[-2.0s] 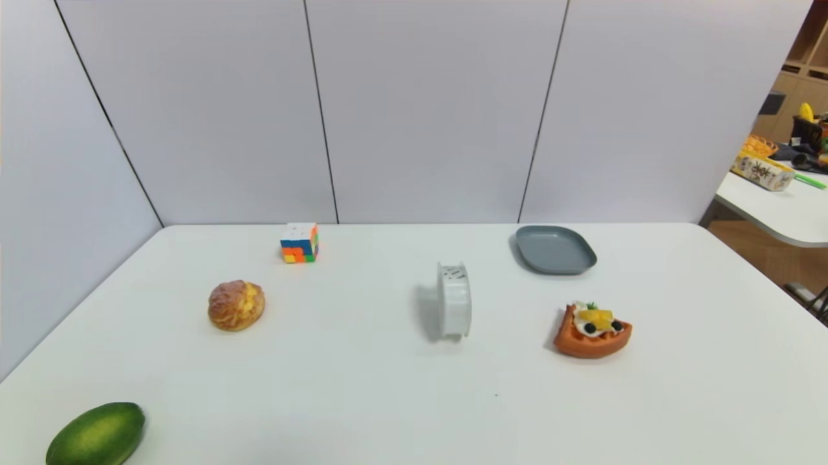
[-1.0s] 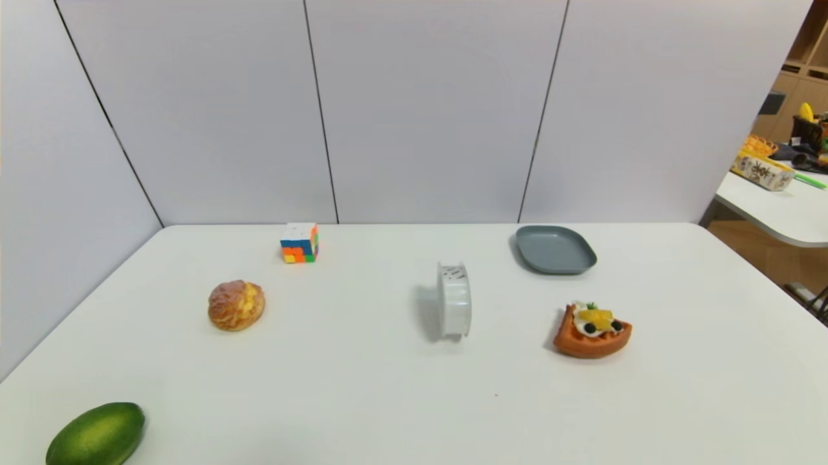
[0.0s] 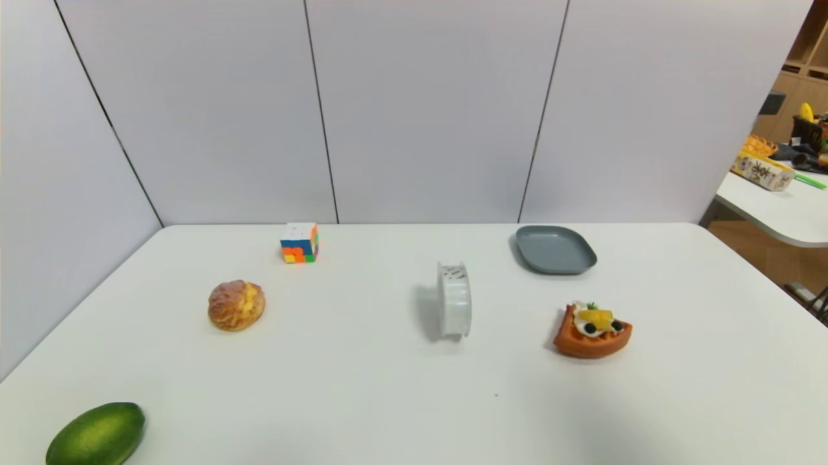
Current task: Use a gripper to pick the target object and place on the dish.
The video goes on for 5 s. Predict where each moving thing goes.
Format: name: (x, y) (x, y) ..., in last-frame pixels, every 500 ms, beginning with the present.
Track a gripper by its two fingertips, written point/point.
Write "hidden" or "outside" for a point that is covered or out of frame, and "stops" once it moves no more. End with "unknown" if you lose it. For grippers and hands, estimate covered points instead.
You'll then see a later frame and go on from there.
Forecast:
robot's right gripper: outside outside (767, 57)/(768, 56) (711, 116)/(712, 115) (684, 159)/(696, 135) (619, 145)/(646, 112) (537, 192)/(583, 143) (487, 223)/(543, 174) (481, 251)/(549, 216) (504, 289)/(577, 250) (452, 270)/(525, 245)

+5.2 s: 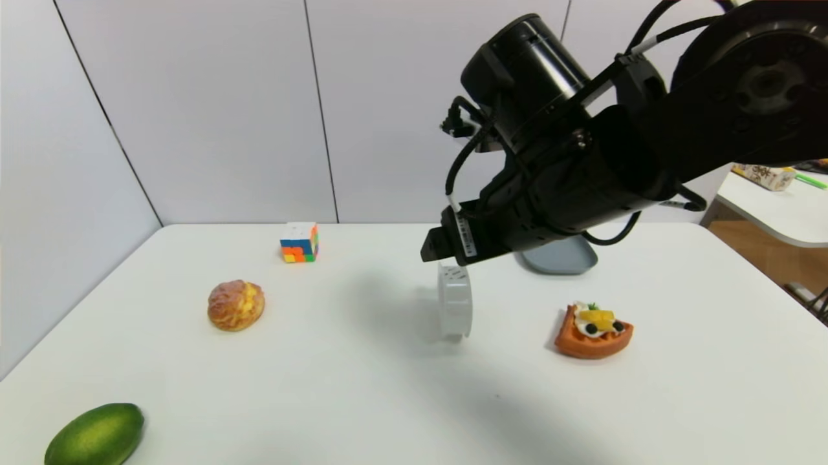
robot's right gripper: (424, 253)/(495, 234) (410, 275)/(477, 254) (412, 280)/(478, 258) (420, 277)/(486, 257) (423, 277)/(491, 262) (425, 285)/(490, 272) (424, 295)/(487, 281) (423, 299)/(485, 284) (423, 299)/(484, 284) (436, 293)/(465, 285) (442, 292)/(460, 288)

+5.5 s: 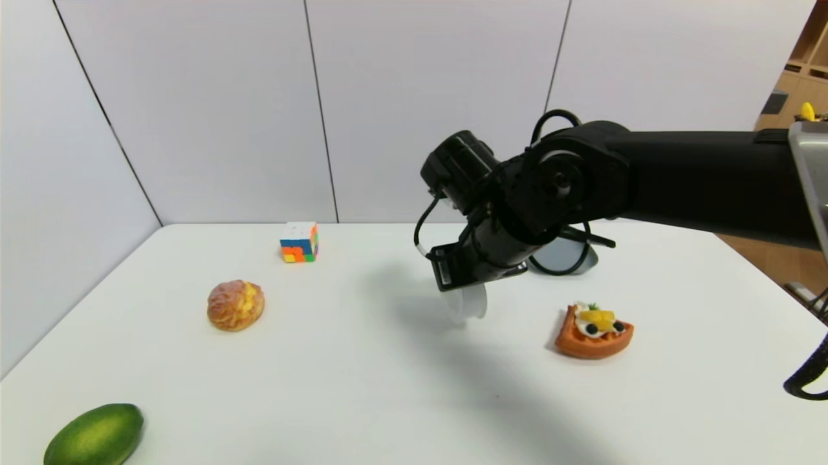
white round plastic container: (462, 285) (502, 226) (561, 198) (584, 206) (583, 223) (577, 227) (571, 231) stops
robot's right gripper: (449, 278)/(467, 273) (487, 213)/(505, 208) (556, 183)/(574, 178) (580, 198)/(598, 194) (574, 215)/(591, 210) (566, 217)/(582, 212) (564, 221)/(580, 216) (563, 223)/(579, 218) (563, 223)/(579, 218) (564, 224)/(580, 219) (555, 227)/(593, 215)

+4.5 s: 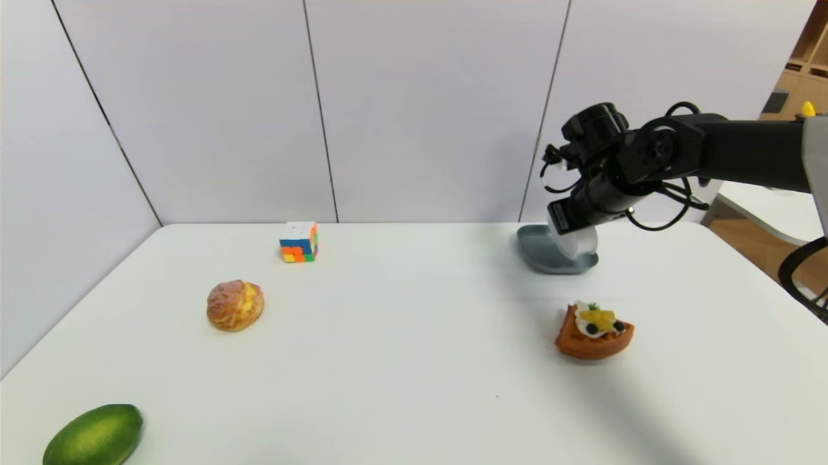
white round plastic container: (572, 232) (571, 234) (559, 240) (559, 248) stops
robot's right gripper: (564, 224)/(580, 219) (554, 227)/(593, 215) (543, 224)/(591, 208) (538, 196)/(594, 177) (580, 134)/(652, 114) (673, 28)/(771, 2) (776, 6)/outside outside outside outside outside

